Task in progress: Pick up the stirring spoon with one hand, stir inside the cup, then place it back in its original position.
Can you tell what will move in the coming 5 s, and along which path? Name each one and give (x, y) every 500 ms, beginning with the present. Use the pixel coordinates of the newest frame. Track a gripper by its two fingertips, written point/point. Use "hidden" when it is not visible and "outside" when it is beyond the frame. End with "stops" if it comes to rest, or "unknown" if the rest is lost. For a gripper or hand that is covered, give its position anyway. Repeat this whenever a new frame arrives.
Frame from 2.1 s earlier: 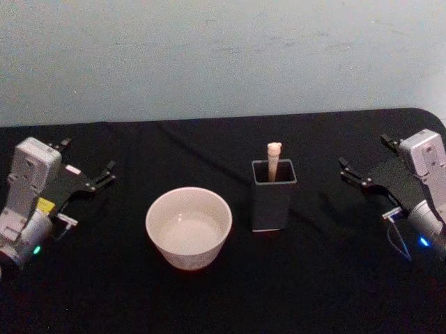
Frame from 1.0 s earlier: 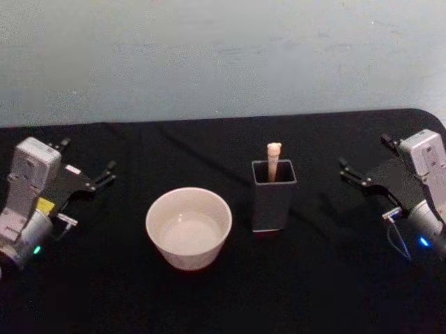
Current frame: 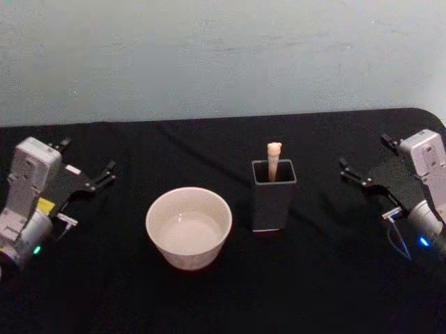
robot's right gripper: (345, 161)/(385, 139) (341, 159)/(381, 136) (322, 152)/(357, 125) (295, 160)/(322, 130) (271, 164)/(294, 133) (260, 166)/(281, 134) (256, 167)/(275, 136) (251, 169)/(271, 137) (252, 167)/(270, 138) (257, 159)/(265, 145) (260, 156)/(265, 149)

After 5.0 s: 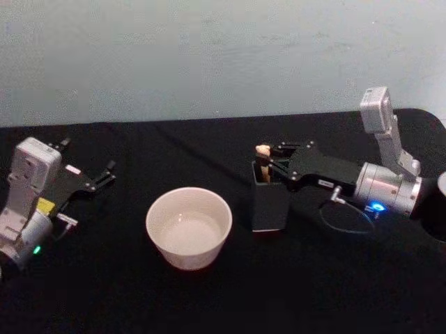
metal spoon with beige handle: (266, 184) (270, 173) (275, 158) (280, 132) (265, 117) (216, 132) (191, 165) (187, 189) (193, 194) (201, 195) (202, 207)
robot's right gripper: (260, 156)/(265, 149) (261, 154)/(266, 147) (273, 127)/(278, 120) (285, 99)/(291, 92) (272, 80)/(279, 73) (214, 97)/(220, 89) (187, 136)/(193, 128) (183, 164)/(188, 156) (184, 172)/(189, 165) (199, 167)/(204, 160) (199, 182)/(204, 175)

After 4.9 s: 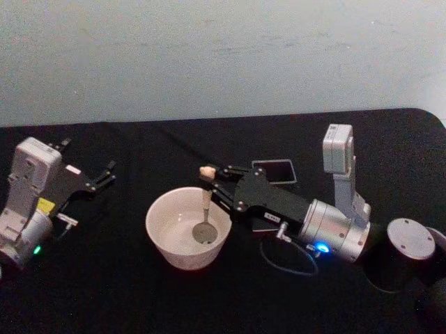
metal spoon with beige handle: (206, 206) (187, 213) (192, 204) (203, 192) (203, 213) (183, 216) (184, 196) (200, 194) (204, 209) (191, 204) (185, 199)
robot's right gripper: (203, 178)/(208, 171) (181, 191)/(186, 183) (181, 169)/(186, 162) (200, 163)/(206, 156) (202, 184)/(208, 176) (180, 190)/(185, 182) (179, 168)/(185, 161) (197, 166)/(203, 159) (200, 183)/(206, 175) (175, 191)/(180, 183) (181, 169)/(186, 162)

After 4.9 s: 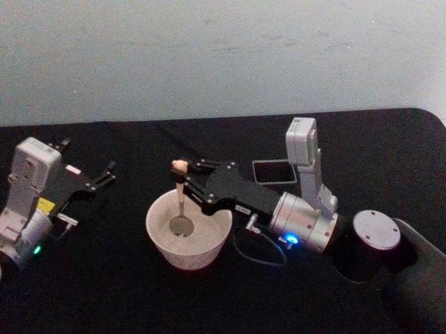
metal spoon with beige handle: (181, 200) (201, 194) (204, 209) (182, 211) (186, 196) (195, 186) (210, 147) (236, 136) (264, 134) (280, 141) (279, 161)
robot's right gripper: (177, 171)/(182, 164) (199, 166)/(204, 159) (202, 181)/(207, 174) (175, 187)/(180, 179) (182, 166)/(188, 159) (193, 160)/(199, 153) (210, 116)/(217, 109) (257, 85)/(265, 78) (284, 95)/(292, 88) (285, 107)/(293, 101) (282, 139)/(290, 134)

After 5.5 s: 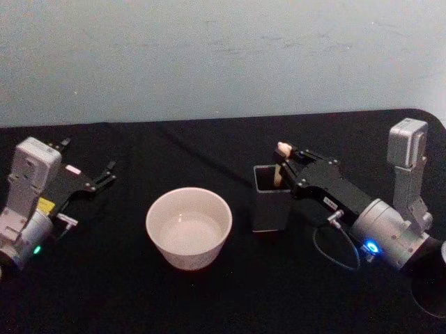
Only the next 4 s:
robot's right gripper: (279, 153)/(287, 149) (276, 164)/(284, 160) (274, 165)/(284, 159) (265, 169)/(291, 154) (265, 149)/(301, 129) (317, 110)/(361, 95) (304, 173)/(343, 157) stops

